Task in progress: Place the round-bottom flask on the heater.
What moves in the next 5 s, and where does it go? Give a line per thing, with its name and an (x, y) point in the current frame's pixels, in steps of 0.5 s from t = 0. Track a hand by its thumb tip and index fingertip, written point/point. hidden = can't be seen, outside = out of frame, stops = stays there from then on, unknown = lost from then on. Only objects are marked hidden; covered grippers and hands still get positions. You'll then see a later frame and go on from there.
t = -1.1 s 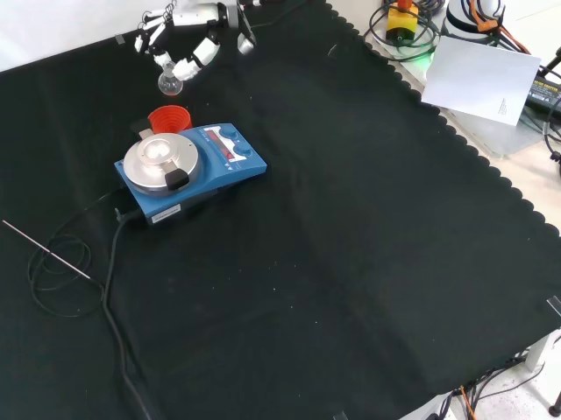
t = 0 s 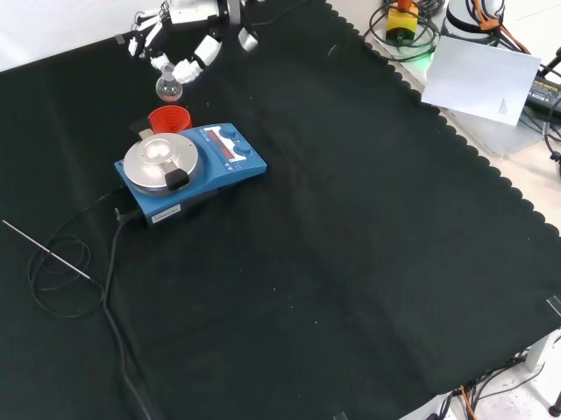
round-bottom glass flask: (168, 86) (160, 101) (156, 117) (158, 129) (158, 133) (158, 136) (157, 139) (156, 142) stops
white five-fingered robot hand: (174, 76)/(165, 67) (166, 90)/(155, 82) (162, 106)/(151, 98) (163, 118)/(153, 110) (162, 122)/(152, 114) (162, 125)/(152, 117) (161, 128)/(151, 121) (160, 131)/(150, 124) (159, 131)/(148, 124) (156, 127)/(137, 123) (163, 123)/(127, 114)

